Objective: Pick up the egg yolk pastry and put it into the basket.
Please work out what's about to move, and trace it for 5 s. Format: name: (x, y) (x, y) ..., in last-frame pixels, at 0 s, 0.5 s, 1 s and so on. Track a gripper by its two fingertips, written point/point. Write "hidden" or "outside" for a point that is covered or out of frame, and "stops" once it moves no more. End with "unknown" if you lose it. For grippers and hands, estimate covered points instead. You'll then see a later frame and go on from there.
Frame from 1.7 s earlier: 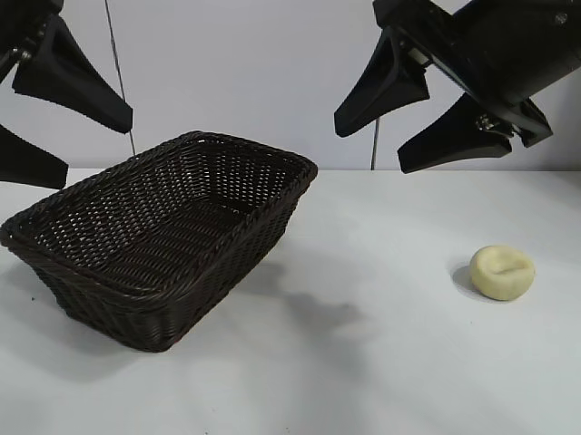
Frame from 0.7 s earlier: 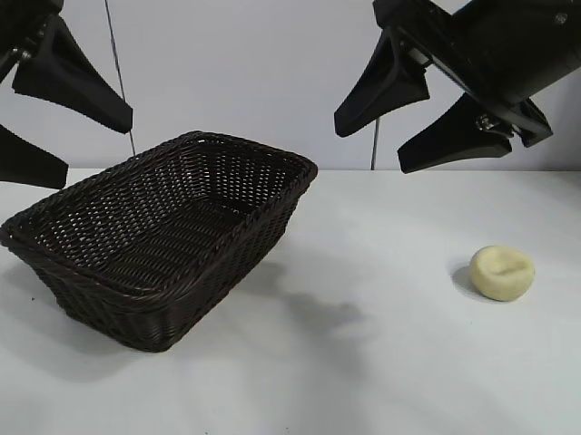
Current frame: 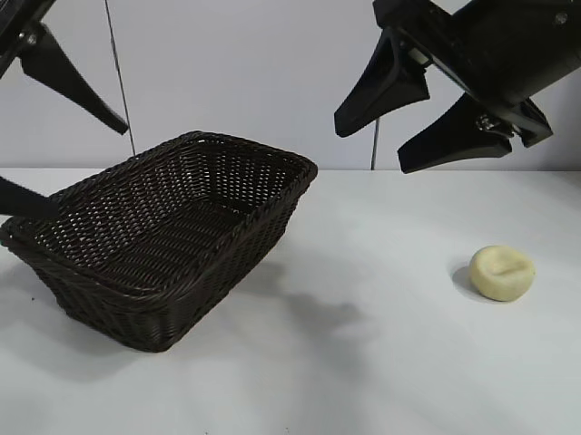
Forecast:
dark brown wicker basket: (161, 237) (161, 237) (161, 237) (162, 238) (178, 237) (228, 221) (262, 233) (236, 239) (225, 240) (234, 253) (242, 265)
left gripper: (125, 129)/(57, 211) (117, 187)/(51, 265) (109, 245)/(45, 319) (93, 281)/(60, 318) (86, 280)/(74, 294) (114, 243)/(100, 252) (134, 223)/(119, 228) (118, 215)/(105, 219) (111, 214)/(92, 218) (136, 209)/(95, 217) (161, 203)/(97, 217)

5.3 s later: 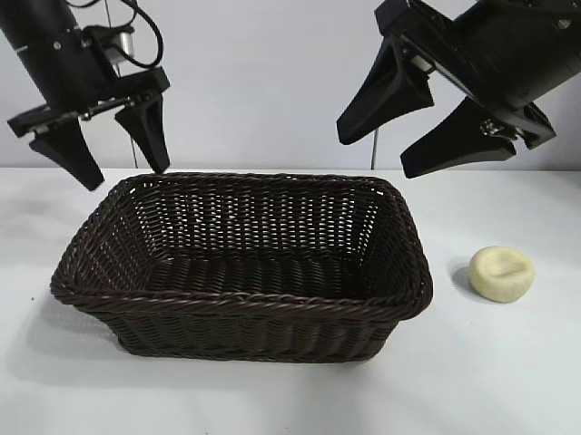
left gripper: (161, 171)/(94, 188) (101, 153)/(58, 170) (41, 134)/(21, 151) outside outside outside outside outside outside outside outside
right gripper: (341, 136)/(405, 169) (342, 137)/(405, 170) (343, 137)/(406, 170) (343, 138)/(406, 170) (343, 138)/(406, 171) (343, 139)/(406, 171) (357, 141)/(421, 172) (437, 145)/(503, 172) (463, 204)/(526, 224) (474, 262)/(539, 277) (501, 277)/(532, 275)

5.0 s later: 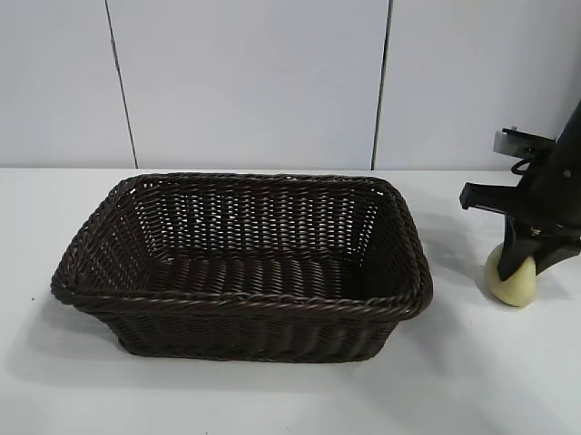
pale yellow egg yolk pastry: (510, 275) (519, 191) (477, 156) (327, 154) (273, 211) (267, 264) (267, 274) stops
right gripper: (503, 277)/(531, 274) (513, 193)/(543, 187) (471, 158)/(504, 151) (323, 158)/(356, 151) (269, 217)/(301, 209) (254, 255)/(296, 254) (245, 235)/(302, 243) (317, 180)/(381, 182) (471, 157)/(538, 159) (562, 157)/(579, 159) outside

